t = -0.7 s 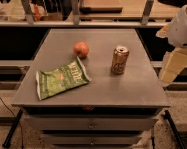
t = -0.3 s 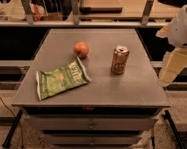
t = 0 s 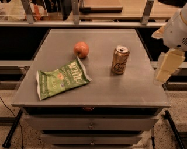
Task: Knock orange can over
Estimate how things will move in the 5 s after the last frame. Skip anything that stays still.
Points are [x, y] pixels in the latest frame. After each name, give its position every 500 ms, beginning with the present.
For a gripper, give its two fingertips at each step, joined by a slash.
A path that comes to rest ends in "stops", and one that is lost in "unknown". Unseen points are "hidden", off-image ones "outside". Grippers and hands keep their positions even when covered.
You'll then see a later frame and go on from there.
orange soda can: [120, 60] [120, 60] [120, 60] [120, 60] [120, 60] [120, 60] [120, 60] [120, 60] [120, 60] [121, 59] [124, 60]
robot gripper: [157, 83]/[152, 36] [147, 81]/[145, 40] [141, 79]/[141, 43] [137, 77]/[139, 46] [133, 75]/[136, 47] [128, 74]/[133, 48] [122, 72]/[129, 48] [116, 69]/[125, 48] [113, 66]/[122, 51] [114, 64]/[121, 53] [117, 63]/[125, 53]

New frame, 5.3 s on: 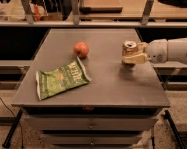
orange soda can: [129, 54] [133, 48] [131, 45] [125, 51] [121, 58] [117, 66] [113, 74] [112, 77] [113, 78] [117, 80] [121, 83]
robot gripper: [123, 59]/[130, 47] [127, 56]/[132, 41] [127, 56]/[129, 38] [125, 62]/[120, 44] [124, 69]/[112, 52] [122, 75]/[107, 61] [122, 80]/[103, 69] [121, 82]/[102, 71] [121, 83]/[102, 73] [128, 84]/[97, 70] [135, 85]/[91, 67]

